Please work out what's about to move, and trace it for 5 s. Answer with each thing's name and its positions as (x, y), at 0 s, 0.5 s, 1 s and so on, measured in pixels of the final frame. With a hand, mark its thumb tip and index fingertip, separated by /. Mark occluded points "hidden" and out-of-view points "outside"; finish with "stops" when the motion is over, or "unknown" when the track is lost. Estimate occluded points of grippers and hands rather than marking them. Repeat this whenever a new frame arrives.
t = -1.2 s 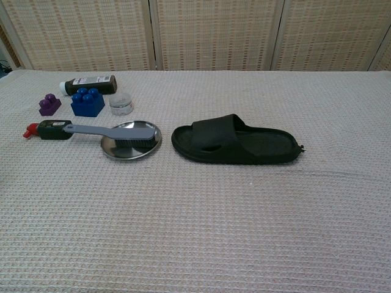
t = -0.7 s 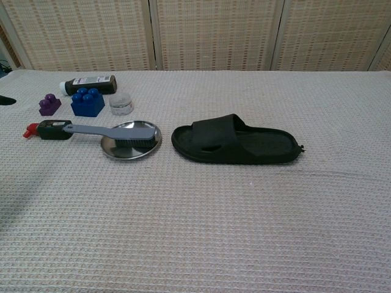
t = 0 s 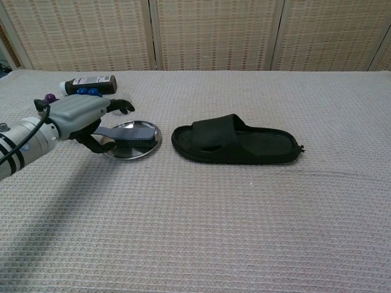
grey shoe brush: (115, 134) (115, 134) (114, 134) (114, 130) (118, 113) (144, 114) (175, 122) (179, 125) (186, 127) (193, 126) (176, 121)
left robot hand: (115, 143)/(134, 110) (116, 142)/(131, 121) (118, 143)/(127, 127) (119, 137)/(126, 122) (121, 120)/(128, 103) (146, 121)/(152, 104) (176, 129)/(183, 112) (182, 134)/(189, 116) (188, 136)/(196, 118) (192, 136)/(206, 118) (177, 133)/(190, 114)
right robot hand: outside outside outside outside (349, 148)/(302, 108) (303, 164)/(262, 139) (291, 174)/(253, 152) (293, 175)/(254, 153) (294, 175)/(255, 153) (295, 175)/(256, 153) (299, 172)/(260, 151)

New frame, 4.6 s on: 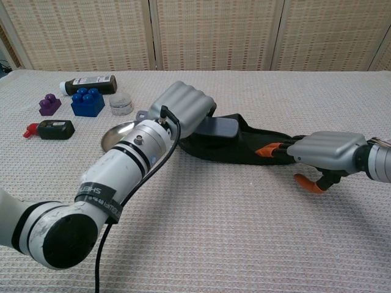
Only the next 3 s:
grey shoe brush: (194, 125) (172, 120) (136, 124) (115, 132) stops
left robot hand: (192, 136)/(208, 118) (173, 132)/(185, 113) (139, 137)/(151, 117) (119, 146)/(135, 123) (119, 144)/(142, 113) (80, 142)/(102, 95) (18, 146)/(34, 83)
right robot hand: (295, 175)/(256, 153) (300, 171)/(261, 150) (318, 147)/(274, 106) (331, 136)/(283, 80) (339, 136)/(291, 78) (346, 136)/(298, 76) outside

